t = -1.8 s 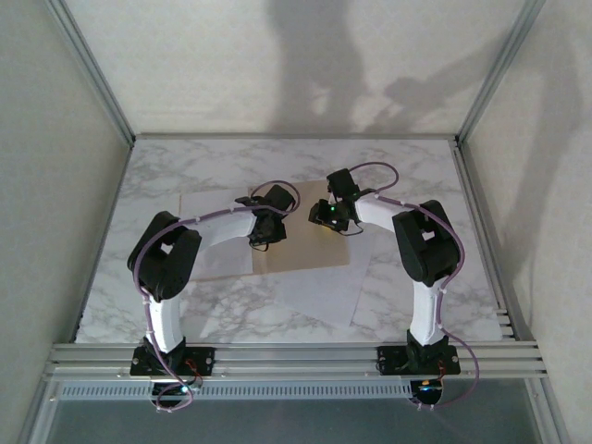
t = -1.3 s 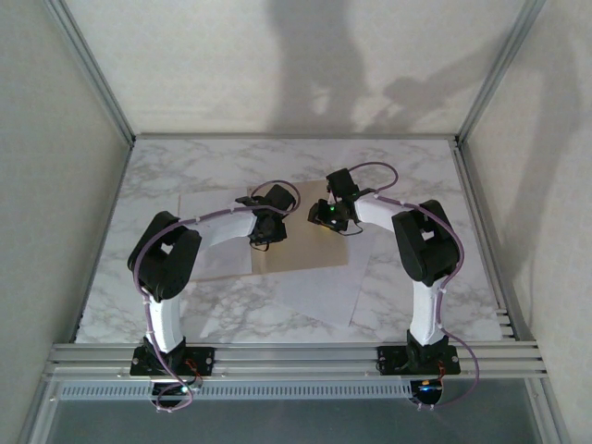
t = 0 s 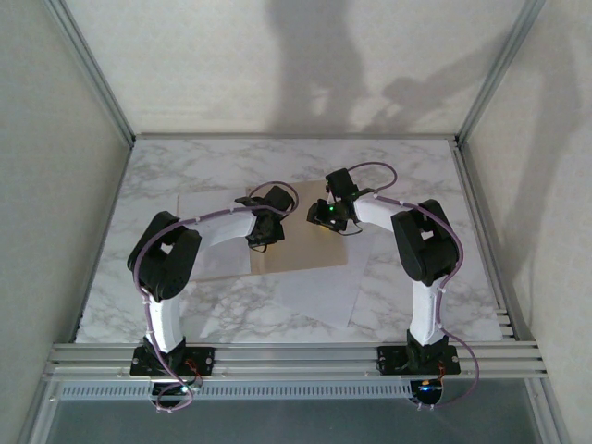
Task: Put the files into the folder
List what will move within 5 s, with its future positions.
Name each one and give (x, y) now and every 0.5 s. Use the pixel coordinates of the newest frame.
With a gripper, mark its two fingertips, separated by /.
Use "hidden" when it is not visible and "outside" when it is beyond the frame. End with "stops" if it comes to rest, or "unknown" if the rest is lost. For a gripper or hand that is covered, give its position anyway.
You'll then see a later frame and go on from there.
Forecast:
robot's left gripper: (266, 238)/(268, 238) (267, 239)/(268, 239) (268, 239)/(269, 239) (263, 230)/(266, 230) (255, 219)/(261, 217) (258, 239)/(261, 238) (255, 205)/(258, 204) (250, 194)/(263, 190) (253, 213)/(271, 208) (257, 236)/(276, 230) (264, 238)/(282, 232)
robot's right gripper: (311, 221)/(320, 225) (310, 221)/(320, 225) (310, 220)/(320, 224) (310, 220)/(320, 224) (308, 220)/(318, 224) (308, 220)/(317, 224) (308, 220)/(317, 224) (303, 216)/(316, 221) (317, 214)/(332, 221) (331, 265)/(345, 273) (334, 282)/(347, 290)

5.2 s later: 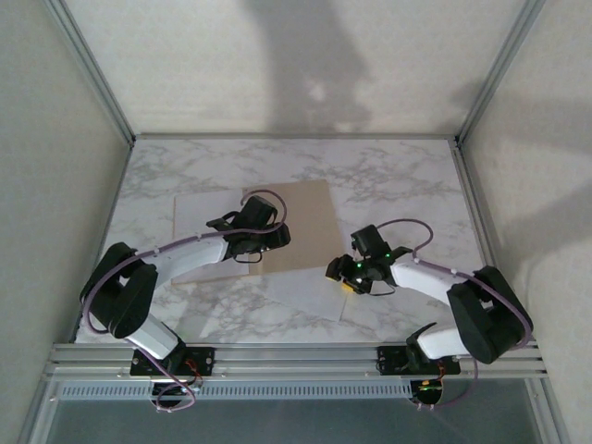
white paper sheet: (315, 262) (324, 261) (338, 265) (338, 265) (351, 261) (365, 257) (376, 253) (381, 251) (383, 250) stops
robot's left gripper: (266, 241)/(285, 236) (271, 236)/(289, 231) (292, 238)/(310, 235) (308, 237)/(325, 234) (305, 243)/(321, 240) (310, 240)/(327, 237) (346, 239)/(362, 237) (355, 229)/(373, 230) (358, 236)/(378, 240) (359, 238)/(381, 242) (359, 239)/(384, 241)
robot's right gripper: (329, 277)/(342, 285) (338, 274)/(351, 282) (374, 278)/(386, 290) (359, 263)/(369, 276) (351, 268)/(362, 281) (377, 260)/(385, 274) (400, 256)/(407, 272) (409, 248)/(420, 268) (409, 252)/(419, 271) (409, 246)/(419, 264) (408, 244)/(418, 261)

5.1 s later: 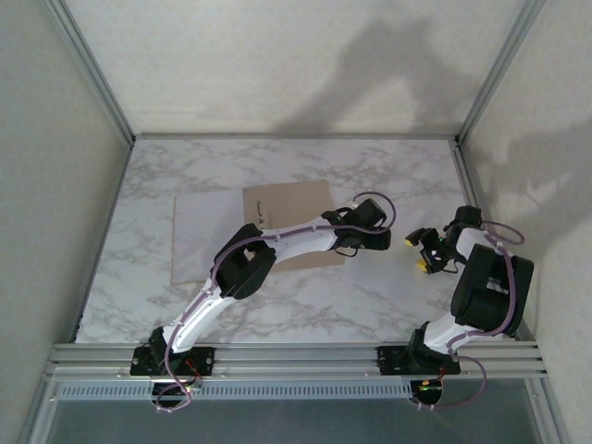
white paper sheet: (388, 249) (388, 248) (389, 248) (389, 248) (389, 248) (386, 245) (384, 243) (382, 242) (381, 242) (380, 243) (374, 239)
robot's left gripper: (359, 239)/(385, 241) (359, 241)/(385, 242) (358, 244)/(384, 244) (358, 244)/(384, 244) (357, 246)/(383, 245) (357, 246)/(384, 245) (357, 246)/(383, 245) (358, 247)/(378, 246) (357, 247)/(371, 246) (360, 253)/(370, 251) (356, 248)/(363, 245)
robot's right gripper: (408, 244)/(417, 261) (403, 239)/(413, 258) (401, 238)/(411, 256) (411, 236)/(424, 254) (404, 248)/(417, 265) (400, 243)/(411, 260) (396, 240)/(406, 257) (393, 239)/(402, 256) (391, 236)/(401, 254) (388, 220)/(395, 239) (384, 217)/(388, 236)

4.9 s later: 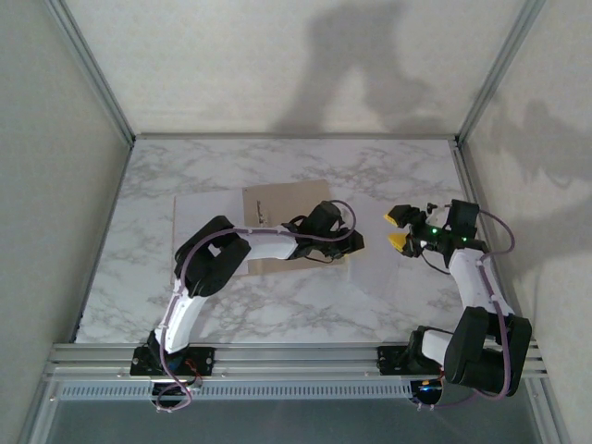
white paper sheet: (376, 241) (367, 232) (349, 213) (344, 203) (357, 209) (365, 216) (362, 218) (361, 221) (360, 220) (358, 218) (365, 220)
robot's left gripper: (357, 249)/(364, 246) (348, 239)/(353, 235) (339, 220)/(344, 216) (338, 212)/(342, 207) (354, 218)/(357, 213) (346, 221)/(350, 216) (339, 224)/(343, 219) (339, 224)/(343, 220) (336, 222)/(340, 218) (334, 223)/(339, 219) (324, 222)/(337, 214)
robot's right gripper: (385, 216)/(389, 235) (381, 219)/(383, 239) (381, 217)/(382, 237) (380, 218)/(380, 238) (382, 213)/(380, 233) (380, 210)/(377, 225) (377, 212)/(375, 224) (374, 216)/(373, 224) (367, 222)/(367, 228) (366, 225)/(366, 227) (368, 231)/(368, 231)

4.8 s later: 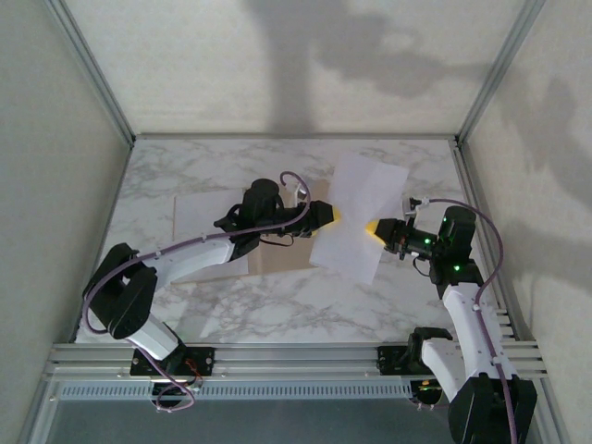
white paper sheet: (358, 218) (375, 222) (367, 216) (326, 215) (294, 214) (297, 218) (300, 221) stops
robot's left gripper: (332, 223)/(339, 217) (292, 219)/(312, 208) (243, 234)/(266, 220) (229, 235)/(252, 219) (224, 235)/(247, 219) (224, 238)/(248, 222) stops
robot's right gripper: (366, 228)/(366, 228) (379, 226)/(379, 226) (372, 208)/(372, 208) (312, 192)/(312, 192) (308, 222)/(308, 222) (314, 221)/(314, 221) (318, 224)/(318, 224) stops

